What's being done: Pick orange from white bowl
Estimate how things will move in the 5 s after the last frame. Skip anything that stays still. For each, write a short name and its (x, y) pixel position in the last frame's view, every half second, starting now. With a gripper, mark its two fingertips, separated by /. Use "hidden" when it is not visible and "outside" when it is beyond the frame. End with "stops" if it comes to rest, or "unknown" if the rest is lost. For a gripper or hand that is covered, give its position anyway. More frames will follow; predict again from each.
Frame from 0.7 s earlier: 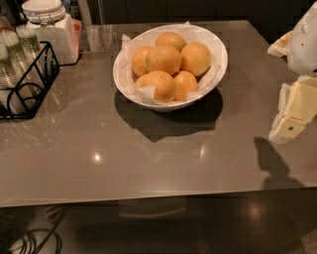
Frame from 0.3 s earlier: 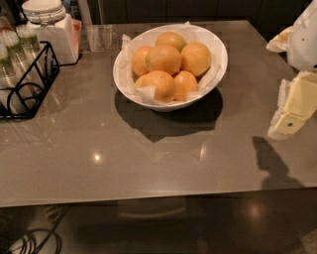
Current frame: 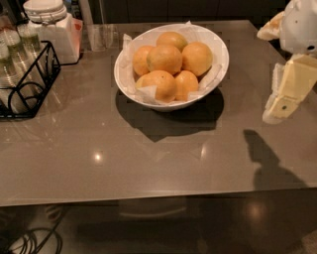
robot gripper: (270, 120)/(260, 35) (251, 87)/(236, 11) (237, 72)/(223, 3) (226, 65)/(213, 1) (214, 59)/(204, 0) (209, 55)/(202, 6) (205, 60)/(198, 13) (201, 68)/(193, 19) (199, 74)/(191, 27) (200, 78)/(192, 33) (199, 82)/(192, 38)

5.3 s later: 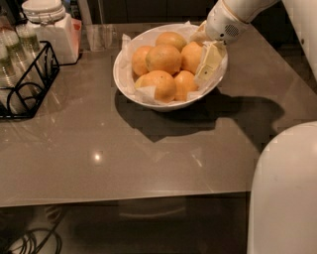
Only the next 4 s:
orange: (196, 58) (195, 58) (195, 59) (194, 60) (194, 61) (196, 61) (205, 53) (216, 42) (228, 30)
robot gripper: (198, 83)/(191, 40) (197, 86)/(192, 42) (196, 85)/(193, 43) (195, 82)/(194, 43) (194, 76)/(195, 43) (196, 76)/(198, 43) (205, 69)/(206, 35) (218, 59)/(216, 22) (231, 50)/(226, 10)

